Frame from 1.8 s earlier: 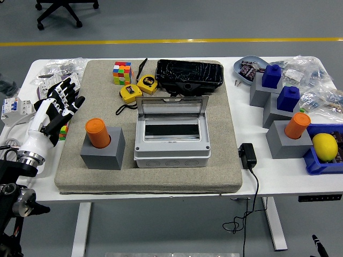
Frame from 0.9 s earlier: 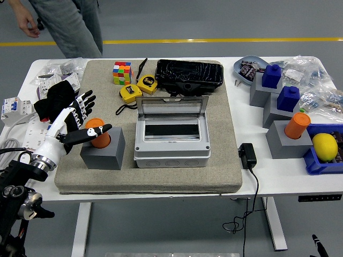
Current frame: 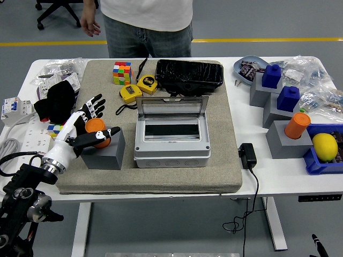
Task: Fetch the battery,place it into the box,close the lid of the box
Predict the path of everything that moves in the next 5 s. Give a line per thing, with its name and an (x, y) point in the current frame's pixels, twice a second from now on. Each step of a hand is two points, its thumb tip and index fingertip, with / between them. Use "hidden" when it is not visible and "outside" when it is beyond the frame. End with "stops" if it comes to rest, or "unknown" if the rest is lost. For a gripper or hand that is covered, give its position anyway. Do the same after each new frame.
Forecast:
orange cylindrical battery: (98, 133) (98, 133) (99, 133) (101, 134) (101, 134) (101, 134) (100, 136) (100, 136) (95, 132) (89, 126) (80, 115)
left robot hand: (120, 128)/(101, 95) (120, 128)/(100, 95) (123, 129)/(104, 97) (126, 130)/(111, 103) (126, 130)/(114, 108) (126, 131)/(116, 114) (126, 132)/(114, 118) (128, 132)/(109, 124) (123, 125)/(105, 119) (117, 115)/(99, 112) (110, 97)/(92, 99)
human hand on the left: (93, 32)/(91, 36) (119, 37)/(115, 40) (130, 40)/(126, 43) (131, 40)/(128, 43) (131, 39)/(128, 41) (125, 33)/(123, 36) (120, 37)/(116, 40) (122, 37)/(118, 40) (122, 40)/(119, 43) (123, 43)/(119, 46) (123, 44)/(119, 47)
human hand on the right: outside outside outside outside outside (175, 62)/(174, 70) (164, 95)/(161, 108) stops

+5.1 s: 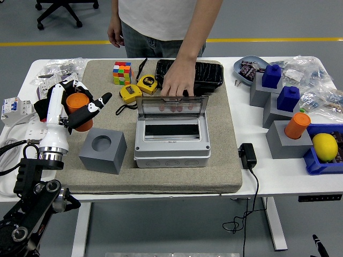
orange cylindrical battery: (79, 112) (100, 105) (146, 126) (163, 135) (166, 133) (172, 128) (177, 127) (174, 125) stops
left robot hand: (111, 95)/(92, 97) (139, 101)/(116, 96) (185, 135)/(162, 118) (202, 148)/(183, 126) (202, 145)/(183, 126) (207, 139)/(190, 120) (211, 139)/(194, 120) (206, 136)/(189, 118) (205, 142)/(190, 124) (203, 140)/(188, 120) (207, 135)/(189, 121)

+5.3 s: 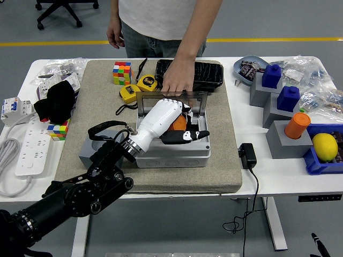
orange cylindrical battery: (175, 127) (175, 129) (176, 134) hidden hidden hidden hidden hidden hidden hidden hidden
transparent box lid: (172, 103) (172, 103) (172, 103) (171, 103) (171, 103) (171, 103) (171, 103) (171, 103) (172, 107) (172, 114) (172, 123)
left robot hand: (209, 133)/(190, 122) (208, 135)/(192, 123) (209, 136)/(198, 121) (219, 141)/(214, 118) (230, 125)/(227, 93) (216, 100)/(204, 61) (201, 97)/(181, 64) (195, 104)/(173, 88) (200, 112)/(177, 97) (205, 124)/(183, 108) (199, 124)/(178, 109)

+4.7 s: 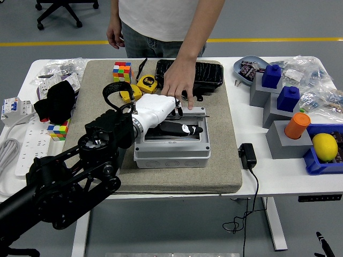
transparent box lid: (172, 117) (172, 127) stops
left robot hand: (203, 130)/(181, 115) (197, 120)/(175, 105) (169, 58)/(160, 47) (41, 47)/(35, 31) (60, 67)/(66, 62) (72, 80)/(85, 82) (73, 81)/(86, 84) (76, 82)/(89, 86) (78, 82)/(90, 86) stops
right robot hand: (317, 232)/(314, 253) (317, 233)/(315, 255) (316, 235)/(314, 256) (318, 235)/(316, 256) (316, 234)/(314, 255) (313, 239)/(311, 256) (310, 247)/(308, 256) (310, 245)/(309, 256) (313, 243)/(311, 256) (313, 247)/(311, 256) (310, 247)/(308, 256)
human hand on the left: (123, 44)/(119, 48) (116, 36)/(112, 40) (69, 17)/(66, 20) outside outside outside outside outside outside outside outside
human hand on the right: (165, 96)/(162, 110) (165, 96)/(162, 110) (139, 72)/(147, 82) outside outside outside outside outside outside outside outside

